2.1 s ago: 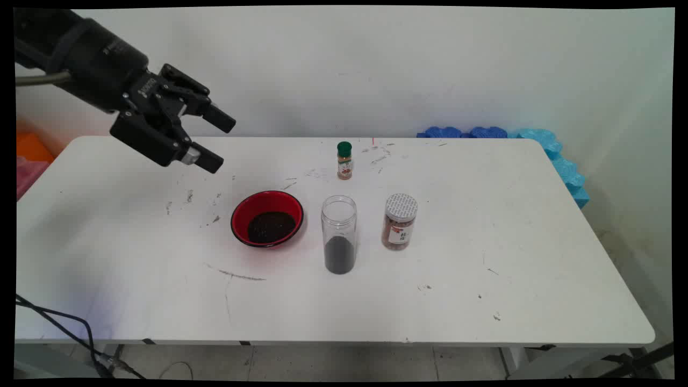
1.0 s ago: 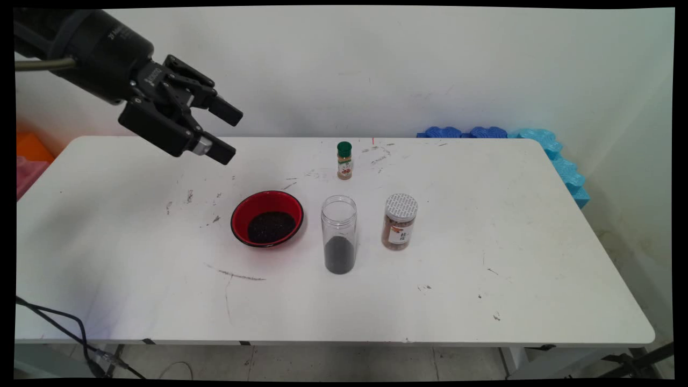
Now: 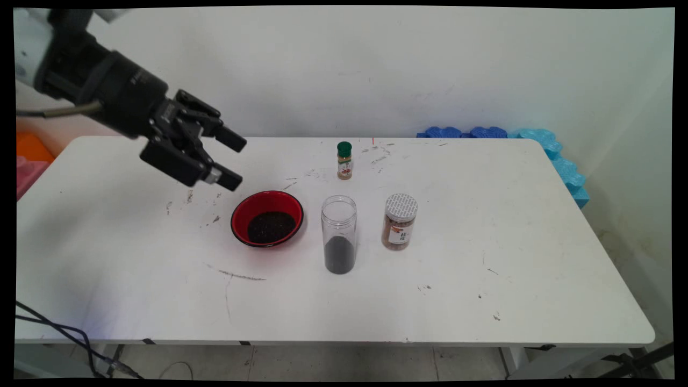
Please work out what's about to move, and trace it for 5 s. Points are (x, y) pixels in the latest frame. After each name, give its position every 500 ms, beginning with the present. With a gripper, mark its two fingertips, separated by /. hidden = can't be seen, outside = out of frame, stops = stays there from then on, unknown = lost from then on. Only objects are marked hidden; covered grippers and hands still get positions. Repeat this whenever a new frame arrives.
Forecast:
clear plastic jar: (340, 234) (340, 234) (340, 234) (340, 234) (340, 234) (340, 234) (340, 234) (340, 232) (335, 228) (320, 214) (305, 200)
black robot gripper: (239, 184)/(244, 145) (262, 206)/(262, 165) (285, 223)/(283, 181) (311, 232)/(306, 192) (328, 239)/(322, 200) (334, 243)/(328, 204) (341, 245)/(333, 208) (344, 236)/(339, 210) (339, 234)/(333, 206) (322, 220)/(319, 191) (306, 206)/(304, 175)

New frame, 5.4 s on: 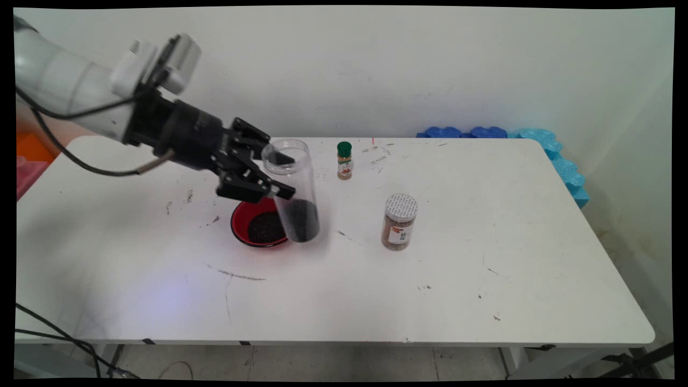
clear plastic jar: (292, 189) (267, 182) (253, 179) (250, 183) (250, 199) (256, 207) (262, 215) (269, 218) (279, 213) (287, 209) (293, 202)
black robot gripper: (292, 195)/(292, 162) (266, 185)/(268, 151) (252, 179)/(252, 149) (251, 175)/(248, 156) (252, 185)/(246, 173) (258, 188)/(248, 184) (265, 190)/(250, 195) (272, 188)/(253, 202) (281, 180)/(256, 202) (286, 174)/(262, 202) (291, 167)/(268, 199)

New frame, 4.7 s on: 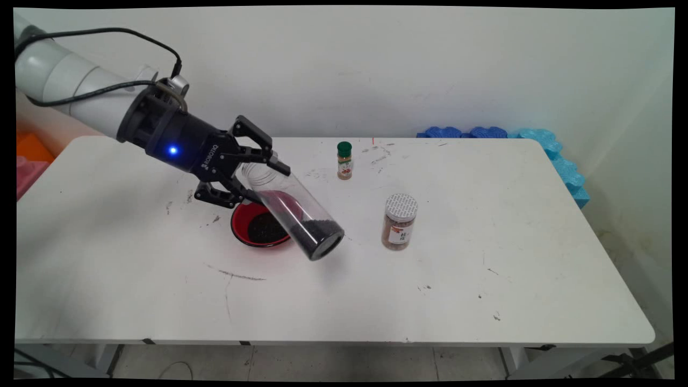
clear plastic jar: (290, 207) (295, 196) (299, 184) (304, 171) (309, 163) (313, 156) (316, 148) (317, 142) (313, 140) (309, 138) (305, 135)
black robot gripper: (289, 172)/(264, 202) (292, 163)/(271, 197) (294, 153)/(276, 191) (295, 144)/(281, 182) (297, 138)/(287, 178) (300, 135)/(291, 174) (300, 131)/(295, 168) (299, 128)/(296, 164) (296, 126)/(292, 162) (292, 124)/(289, 159) (288, 123)/(285, 158)

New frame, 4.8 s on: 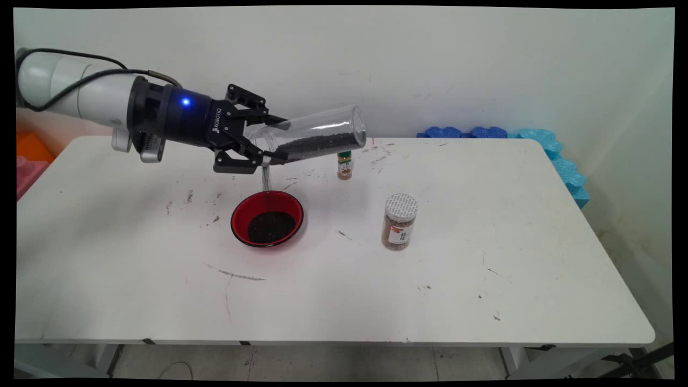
clear plastic jar: (306, 135) (302, 134) (299, 135) (299, 132) (300, 127) (302, 123) (302, 119) (304, 114) (305, 107) (306, 101) (306, 96)
black robot gripper: (289, 123)/(287, 158) (286, 124)/(283, 157) (283, 125)/(281, 159) (283, 122)/(282, 156) (284, 120)/(282, 152) (285, 116)/(284, 147) (284, 113)/(283, 144) (284, 110)/(284, 140) (284, 105)/(285, 135) (285, 101)/(286, 131) (286, 98)/(287, 127)

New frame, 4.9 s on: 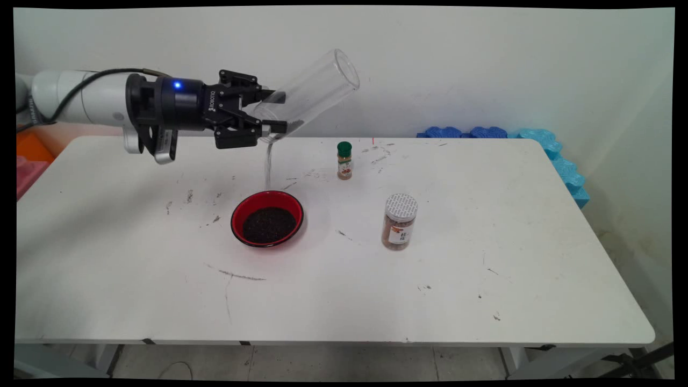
clear plastic jar: (306, 96) (306, 97) (305, 98) (306, 91) (307, 83) (306, 72) (304, 69) (302, 75) (299, 93) (294, 114) (293, 132)
black robot gripper: (286, 98)/(287, 127) (286, 99)/(287, 128) (286, 100)/(287, 130) (287, 95)/(289, 124) (289, 89)/(291, 117) (287, 81)/(290, 109) (285, 80)/(289, 108) (283, 83)/(286, 113) (281, 93)/(282, 126) (281, 102)/(278, 141) (283, 110)/(276, 150)

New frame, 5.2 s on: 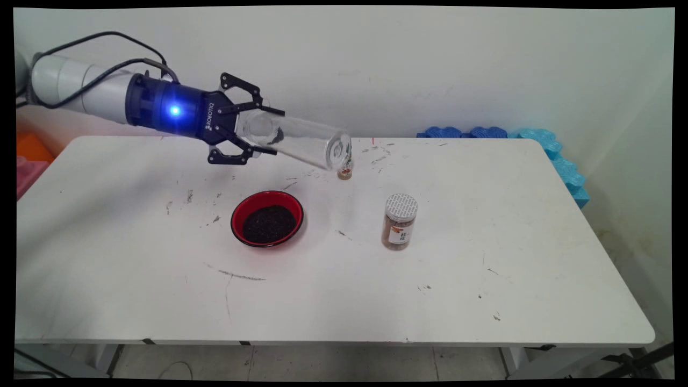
clear plastic jar: (294, 139) (296, 150) (300, 158) (305, 164) (311, 169) (314, 169) (316, 168) (313, 165) (314, 160) (321, 157) (324, 164)
black robot gripper: (285, 113)/(276, 153) (287, 121)/(275, 157) (294, 126)/(279, 157) (301, 132)/(287, 156) (309, 139)/(294, 156) (312, 143)/(300, 152) (314, 147)/(305, 147) (313, 153)/(307, 141) (316, 156)/(312, 138) (324, 158)/(319, 132) (327, 167)/(323, 138)

